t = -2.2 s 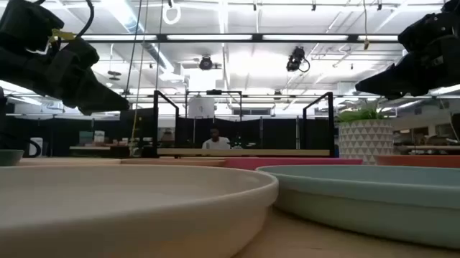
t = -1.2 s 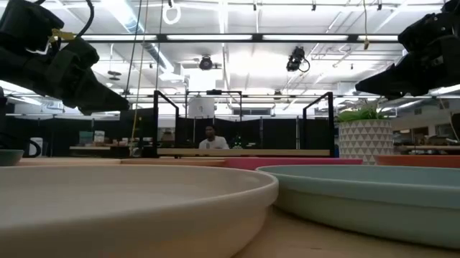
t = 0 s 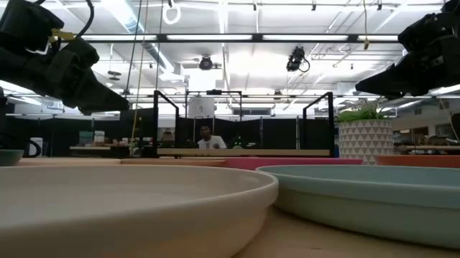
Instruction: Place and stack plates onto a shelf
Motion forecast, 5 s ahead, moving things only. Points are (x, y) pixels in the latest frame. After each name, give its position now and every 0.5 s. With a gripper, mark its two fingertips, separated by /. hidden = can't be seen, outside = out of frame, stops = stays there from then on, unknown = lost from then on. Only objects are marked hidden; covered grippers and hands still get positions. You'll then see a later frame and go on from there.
pink plate: (290, 166) (290, 166) (290, 166) (290, 166) (290, 166) (290, 166) (290, 166) (290, 166) (290, 166) (292, 164) (285, 141)
robot's left gripper: (129, 107)/(128, 104) (129, 107)/(128, 104) (129, 106)/(129, 100) (133, 90)/(130, 84) (123, 43)/(111, 34) (118, 25)/(105, 16) (130, 45)/(124, 38) (134, 49)/(130, 44) (134, 51)/(131, 46) stops
robot's right gripper: (358, 85)/(355, 87) (358, 85)/(355, 87) (358, 85)/(355, 87) (355, 50)/(352, 53) (348, 34)/(346, 38) (316, 70)/(316, 72) (308, 122)/(306, 119) (352, 151)/(327, 145) (369, 162)/(344, 155) (362, 181)/(351, 176) (341, 158)/(339, 157)

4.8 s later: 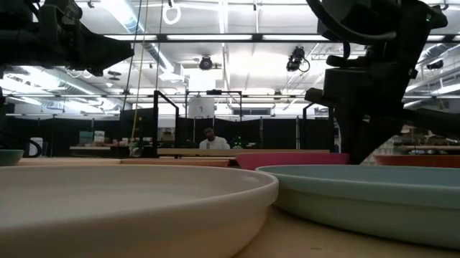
pink plate: (293, 162) (273, 109) (275, 116) (281, 131) (285, 142) stops
light orange plate: (173, 165) (173, 165) (173, 165) (173, 165) (173, 165) (173, 165) (173, 165) (173, 165) (199, 155) (201, 135) (200, 118)
robot's right gripper: (350, 173)/(348, 172) (317, 111)/(315, 111) (288, 118)/(287, 117) (288, 134)/(288, 133) (295, 133)/(293, 130) (255, 111)/(250, 109) (223, 143)/(215, 135) (212, 175)/(205, 167) (229, 156)/(227, 155) (218, 101)/(217, 101) (211, 122)/(211, 122)

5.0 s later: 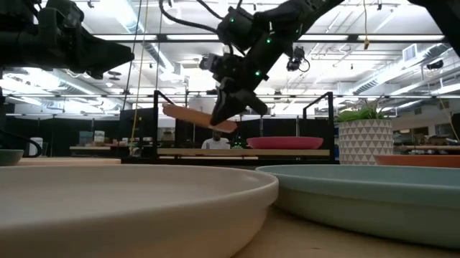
light orange plate: (200, 118) (206, 135) (208, 143) stops
red-orange plate: (430, 163) (430, 163) (430, 163) (430, 163) (430, 163) (430, 163) (419, 162) (379, 148) (317, 112) (268, 83) (272, 101)
robot's right gripper: (211, 122)/(211, 122) (216, 128)/(215, 126) (227, 124)/(223, 122) (282, 129)/(271, 135) (370, 135)/(363, 136) (416, 152)/(409, 153) (414, 170)/(410, 170) (398, 146)/(398, 146) (336, 83)/(335, 84) (285, 79)/(284, 79) (286, 107)/(286, 107)

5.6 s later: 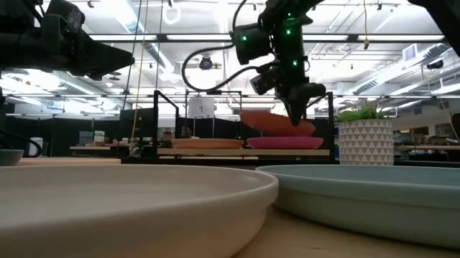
red-orange plate: (277, 124) (281, 129) (284, 134) stops
mint green plate: (388, 199) (388, 199) (388, 199) (388, 199) (387, 198) (387, 198) (339, 169) (279, 132) (219, 96) (207, 99) (210, 115)
robot's right gripper: (295, 126)/(295, 126) (302, 132)/(301, 132) (286, 116)/(282, 115) (297, 126)/(284, 130) (310, 148)/(295, 149) (341, 184)/(323, 184) (301, 172)/(300, 172) (239, 106)/(239, 107) (224, 90)/(225, 91) (221, 97)/(222, 98) (227, 111)/(228, 111)

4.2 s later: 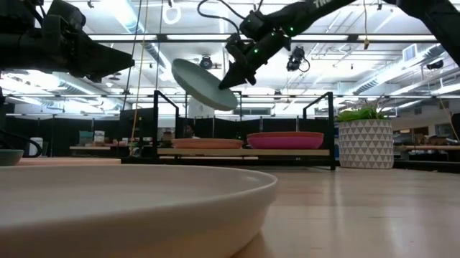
mint green plate: (205, 85) (208, 109) (212, 119) (210, 132) (209, 139) stops
robot's right gripper: (219, 85)/(220, 85) (224, 104)/(224, 104) (229, 113)/(229, 113) (227, 112)/(229, 113) (221, 104)/(222, 105) (210, 94)/(209, 97) (371, 134)/(362, 137) outside outside outside outside

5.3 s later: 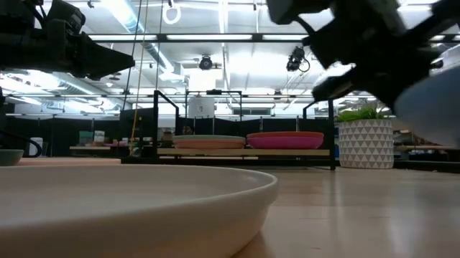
blue plate: (449, 109) (360, 98) (289, 101) (271, 97) (267, 91) (270, 98) (278, 113) (286, 129) stops
robot's left gripper: (135, 63)/(133, 60) (135, 63)/(133, 60) (135, 64)/(133, 60) (135, 63)/(133, 60) (135, 61)/(133, 58) (135, 61)/(133, 58) (135, 62)/(133, 59) (135, 63)/(133, 60) (123, 53)/(113, 49) (122, 43)/(111, 35) (122, 20)/(112, 5)
robot's right gripper: (428, 131)/(426, 131) (316, 110)/(316, 110) (272, 95)/(271, 95) (263, 89)/(263, 89) (258, 77)/(258, 77) (271, 93)/(271, 93) (280, 106)/(279, 105) (269, 102)/(268, 101) (239, 92)/(239, 93) (209, 102)/(209, 102) (189, 99)/(189, 99)

